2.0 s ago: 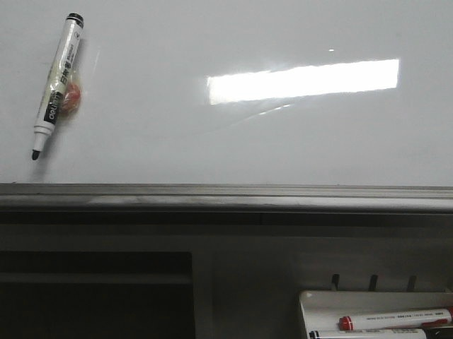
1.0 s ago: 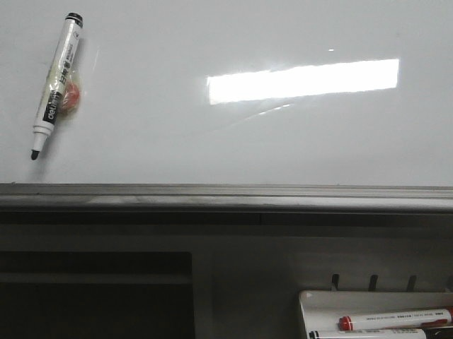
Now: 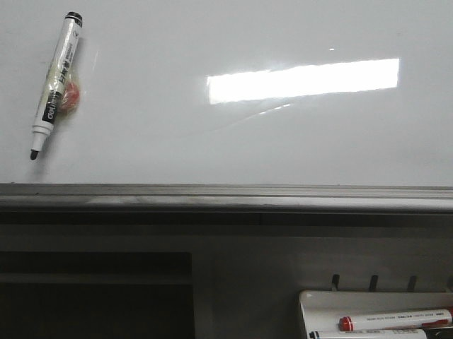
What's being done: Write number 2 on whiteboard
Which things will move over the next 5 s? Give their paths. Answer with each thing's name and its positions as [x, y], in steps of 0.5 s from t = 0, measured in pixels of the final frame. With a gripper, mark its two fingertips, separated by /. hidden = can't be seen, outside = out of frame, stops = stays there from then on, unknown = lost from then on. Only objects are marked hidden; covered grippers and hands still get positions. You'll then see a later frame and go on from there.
black whiteboard marker with red magnet: [60, 86] [60, 86] [60, 86] [60, 86] [60, 86] [60, 86] [76, 84] [120, 74] [169, 63] [195, 77] [182, 65]
left gripper: outside outside outside outside outside [91, 117]/[46, 100] [96, 125]/[62, 114] [112, 132]/[89, 113] [142, 139]/[120, 107] [160, 160]/[137, 121] [151, 160]/[130, 120]
right gripper: outside outside outside outside outside outside outside outside outside [170, 23]/[244, 7] [177, 10]/[230, 2]

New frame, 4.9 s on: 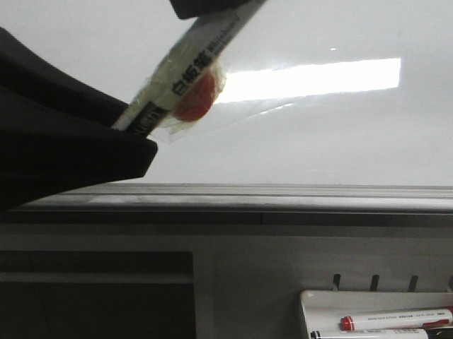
black whiteboard marker with red magnet: [179, 79] [195, 7] [170, 7] [173, 3] [185, 61] [222, 107] [215, 73] [174, 33] [160, 25] [129, 16] [64, 97]
left gripper: [151, 160]/[130, 120] outside outside outside outside outside outside outside [171, 97]/[129, 57] [149, 76]/[106, 60] [83, 133]/[72, 83]
right gripper: [177, 10]/[230, 2] outside outside outside [170, 64]/[203, 58] [214, 67]/[246, 62] outside outside outside outside outside

